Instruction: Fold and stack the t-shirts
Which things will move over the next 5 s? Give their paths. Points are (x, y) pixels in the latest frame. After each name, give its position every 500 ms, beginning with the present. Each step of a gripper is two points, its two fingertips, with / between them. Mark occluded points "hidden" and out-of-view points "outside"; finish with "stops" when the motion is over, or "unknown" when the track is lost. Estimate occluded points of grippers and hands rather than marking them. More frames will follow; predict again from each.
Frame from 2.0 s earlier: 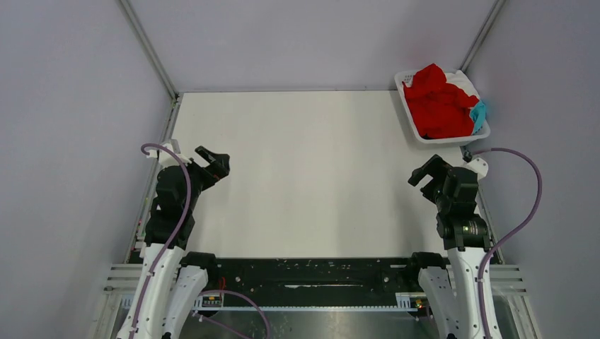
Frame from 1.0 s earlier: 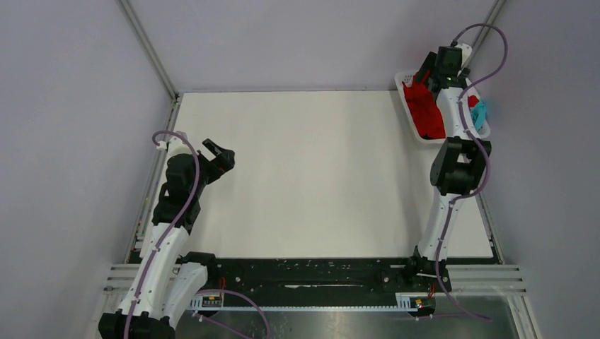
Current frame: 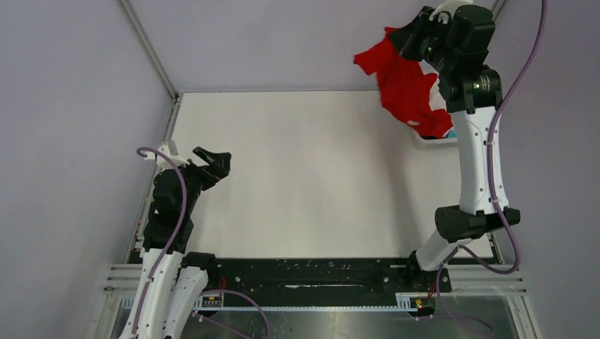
red t-shirt: (406, 86) (287, 131) (311, 200) (313, 206) (313, 206) (316, 203) (323, 196) (330, 188) (326, 190) (323, 200) (320, 200)
robot's left gripper: (208, 166)/(229, 153) (209, 173)/(228, 159) (222, 195)/(241, 177) (242, 200)/(262, 187) (270, 183)/(271, 183) (264, 177)/(264, 176) (212, 143)/(212, 142) (165, 148)/(165, 148) (214, 169)/(222, 163) (236, 180)/(261, 170) (285, 211)/(310, 216)
robot's right gripper: (393, 34)/(393, 34) (323, 57)/(323, 57) (377, 177)/(402, 184) (348, 187)/(373, 186) (331, 193)/(350, 187) (353, 184)/(353, 184) (399, 160)/(399, 160) (453, 139)/(453, 139) (379, 143)/(386, 143) (361, 164)/(388, 166) (335, 227)/(358, 229)

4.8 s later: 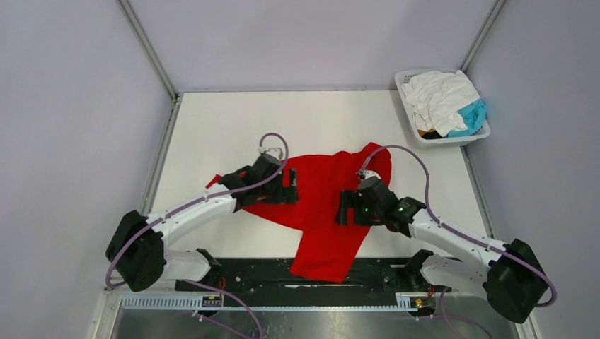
red t-shirt: (321, 200) (320, 200) (319, 200) (317, 200) (316, 199) (311, 195) (308, 191) (310, 188) (319, 170) (316, 157) (317, 158)
robot's left gripper: (272, 198)/(298, 198) (298, 222)/(320, 230) (294, 213)/(306, 216) (303, 215)/(304, 215) (285, 186)/(286, 186) (236, 107)/(258, 105) (238, 164)/(264, 158) (254, 197)/(277, 189) (272, 174)/(294, 165) (240, 153)/(259, 140) (214, 182)/(235, 166)
robot's right gripper: (336, 219)/(359, 219) (330, 222)/(352, 226) (334, 222)/(356, 227) (335, 222)/(357, 227) (336, 222)/(358, 227) (337, 222)/(360, 226) (342, 229)/(366, 229) (333, 225)/(358, 225) (352, 173)/(375, 181) (373, 154)/(395, 164) (371, 170)/(395, 178)

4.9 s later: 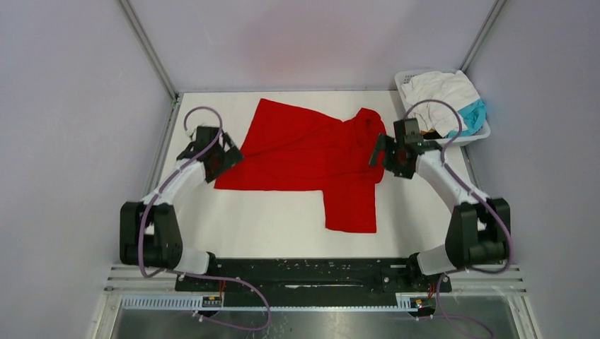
red t-shirt: (317, 158) (318, 158) (318, 158) (316, 159) (314, 161) (313, 161) (312, 160) (316, 158) (325, 174) (313, 189) (303, 198)
robot's left gripper: (219, 174)/(240, 159) (216, 184)/(231, 170) (228, 177)/(228, 177) (226, 188)/(227, 187) (225, 192)/(225, 191) (224, 194)/(224, 194) (224, 193)/(224, 193) (214, 139)/(214, 138) (146, 114)/(147, 114) (130, 123)/(130, 123) (212, 112)/(212, 111)
robot's right gripper: (371, 165)/(395, 173) (372, 181)/(396, 189) (373, 180)/(398, 188) (363, 198)/(389, 203) (356, 229)/(382, 230) (356, 230)/(371, 231) (366, 224)/(366, 224) (401, 153)/(401, 153) (507, 107)/(507, 107) (534, 102)/(534, 102) (409, 89)/(409, 89)

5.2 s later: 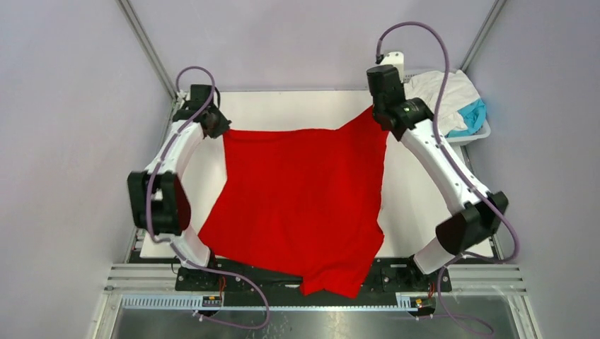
red t-shirt: (302, 201) (300, 180) (293, 164) (292, 164) (295, 166) (299, 168) (304, 171) stops
robot's left gripper: (225, 129)/(226, 129) (229, 107)/(230, 107) (219, 104)/(227, 91) (224, 120)/(237, 101) (233, 171)/(249, 153) (243, 184)/(261, 168) (222, 200)/(240, 180) (210, 224)/(220, 207) (217, 208)/(218, 207) (216, 211)/(216, 211) (215, 212)/(216, 212)
robot's right gripper: (391, 101)/(391, 101) (367, 96)/(367, 96) (350, 82)/(360, 84) (347, 125)/(371, 128) (331, 194)/(354, 195) (350, 177)/(370, 186) (364, 168)/(388, 177) (368, 180)/(392, 189) (371, 180)/(395, 188) (336, 233)/(358, 225) (340, 259)/(347, 254)

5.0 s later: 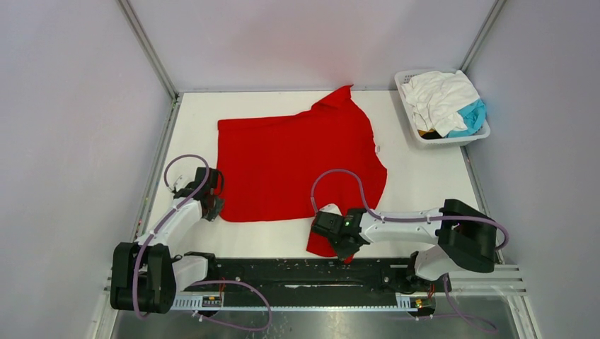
red t-shirt: (305, 171) (303, 181) (301, 180) (302, 174) (300, 167) (300, 166) (301, 170) (304, 180) (312, 197) stops
robot's left gripper: (215, 212)/(216, 212) (206, 214)/(206, 213) (206, 208)/(206, 208) (211, 186)/(211, 186) (214, 169)/(215, 169) (205, 174)/(218, 152) (234, 172)/(249, 153) (237, 194)/(253, 175) (231, 210)/(249, 192) (221, 173)/(232, 162) (227, 162)/(231, 156)
robot's right gripper: (343, 257)/(345, 255) (332, 282)/(332, 282) (330, 249)/(330, 249) (339, 199)/(339, 199) (345, 158)/(345, 158) (338, 143)/(361, 139) (326, 183)/(348, 182) (338, 206)/(360, 211) (352, 219)/(376, 226) (355, 205)/(380, 210) (357, 204)/(382, 209)

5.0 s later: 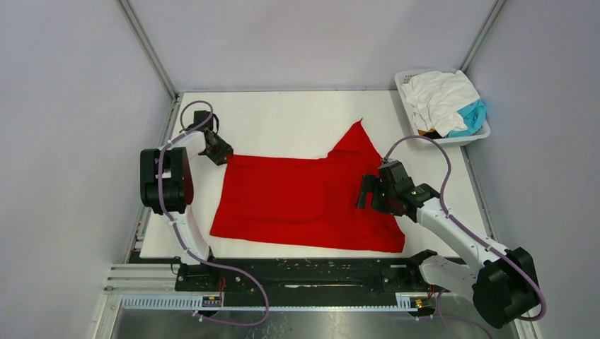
robot's right gripper: (357, 204)/(382, 209) (356, 198)/(381, 203) (352, 191)/(377, 196) (353, 187)/(378, 191) (354, 187)/(379, 192) (356, 187)/(381, 191) (356, 155)/(381, 161) (347, 128)/(368, 136) (339, 129)/(357, 138) (336, 128)/(347, 134) (339, 135)/(346, 138)

